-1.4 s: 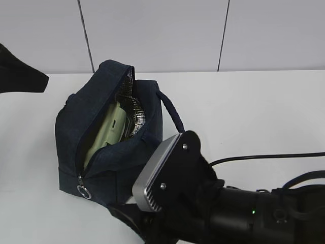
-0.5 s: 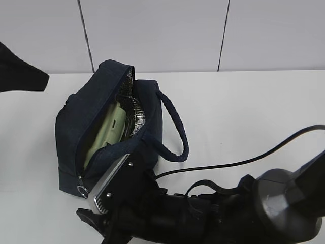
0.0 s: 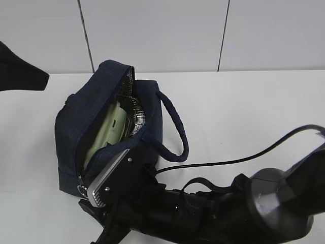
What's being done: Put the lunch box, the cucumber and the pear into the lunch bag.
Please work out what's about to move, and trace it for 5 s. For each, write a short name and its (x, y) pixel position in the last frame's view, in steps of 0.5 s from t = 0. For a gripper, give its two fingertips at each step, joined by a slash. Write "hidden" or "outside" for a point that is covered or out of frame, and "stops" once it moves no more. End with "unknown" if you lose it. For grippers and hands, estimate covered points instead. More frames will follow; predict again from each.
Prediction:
left gripper: (49, 76)/(45, 89) (49, 76)/(44, 89) (48, 76)/(44, 89) (48, 76)/(44, 89) (48, 76)/(44, 90) (47, 79)/(43, 93) (44, 93)/(38, 105) (40, 103)/(37, 116) (25, 116)/(39, 130) stops
right gripper: (80, 203)/(91, 243) (79, 202)/(89, 243) (79, 201)/(86, 243) (80, 199)/(85, 243) (83, 198)/(85, 243) (84, 195)/(85, 240) (83, 178)/(82, 226) (80, 168)/(77, 212) (74, 150)/(70, 194) (69, 131)/(63, 178) (69, 116)/(61, 161)

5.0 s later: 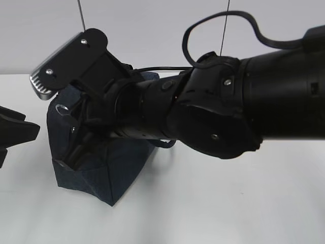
dark blue lunch bag: (105, 132) (107, 132) (108, 132) (110, 131) (111, 131) (112, 131) stops
left gripper: (25, 116)/(39, 130) (35, 114)/(49, 128) (46, 112)/(60, 126) (55, 118)/(68, 132) (64, 133)/(74, 147) (71, 146)/(79, 159) (73, 145)/(78, 156) (74, 144)/(78, 152) stops
right gripper: (69, 116)/(60, 162) (76, 111)/(70, 156) (84, 106)/(81, 151) (89, 103)/(87, 149) (90, 104)/(87, 149) (90, 104)/(87, 149) (89, 100)/(86, 146) (89, 97)/(85, 142) (93, 86)/(88, 124) (100, 70)/(93, 96) (108, 55)/(99, 68)

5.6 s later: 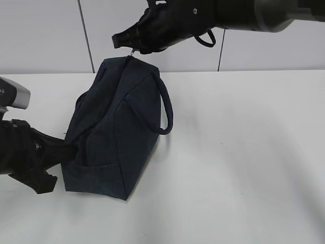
dark blue lunch bag: (114, 128) (112, 131) (112, 134) (115, 129) (117, 124) (117, 124) (119, 125) (116, 129) (110, 137) (107, 142) (104, 142)
left gripper: (75, 146)/(77, 152) (72, 155)/(75, 162) (71, 155)/(74, 162) (65, 153)/(78, 168) (64, 120)/(86, 139) (87, 106)/(100, 118) (102, 112)/(106, 120) (90, 115)/(91, 122) (80, 122)/(81, 130) (84, 130)/(85, 138) (80, 132)/(81, 140)
right gripper: (134, 49)/(115, 42) (129, 51)/(113, 35) (128, 65)/(122, 40) (129, 58)/(128, 35) (128, 52)/(129, 31) (127, 53)/(128, 33) (125, 51)/(127, 29) (125, 58)/(127, 37) (132, 67)/(134, 49) (143, 71)/(148, 54) (160, 56)/(175, 49)

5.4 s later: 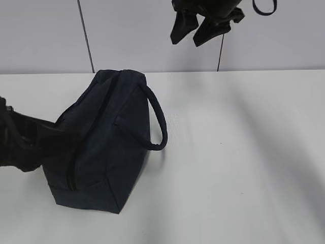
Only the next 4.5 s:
left gripper: (78, 134)/(78, 142) (65, 143)/(66, 154) outside outside outside outside outside outside outside outside
right gripper: (174, 43)/(197, 45) (208, 73)/(237, 65) outside outside outside outside outside outside outside outside

